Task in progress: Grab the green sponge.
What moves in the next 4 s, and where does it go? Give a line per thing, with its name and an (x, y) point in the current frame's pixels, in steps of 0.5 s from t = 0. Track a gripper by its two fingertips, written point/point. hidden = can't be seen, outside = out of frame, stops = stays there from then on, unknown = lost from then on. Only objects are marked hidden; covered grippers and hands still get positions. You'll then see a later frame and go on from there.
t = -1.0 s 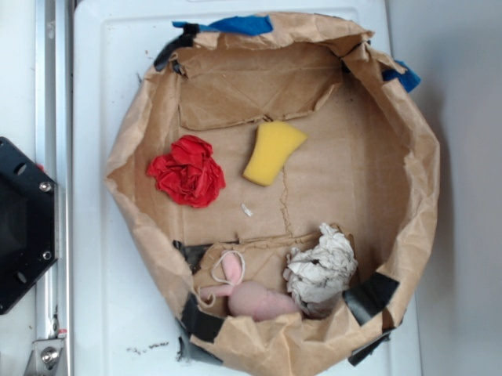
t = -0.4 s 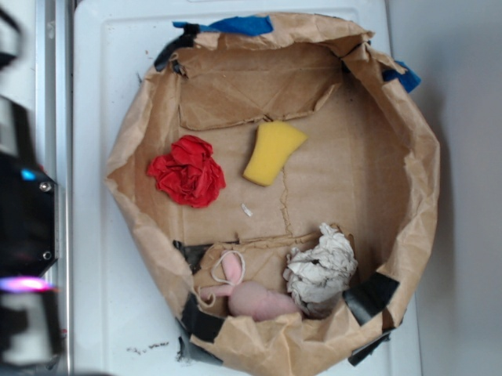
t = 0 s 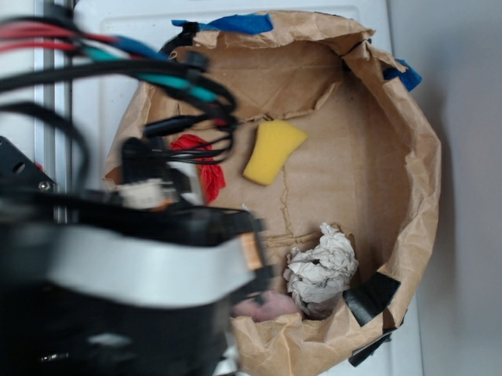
robot's right gripper: (186, 194)/(210, 306) (258, 166)/(288, 252) (265, 164)/(293, 244) (266, 165)/(294, 245) (259, 131)/(291, 197) (262, 130)/(295, 186) (267, 138)/(298, 193) (276, 149)/(294, 184) (278, 152)/(292, 181)

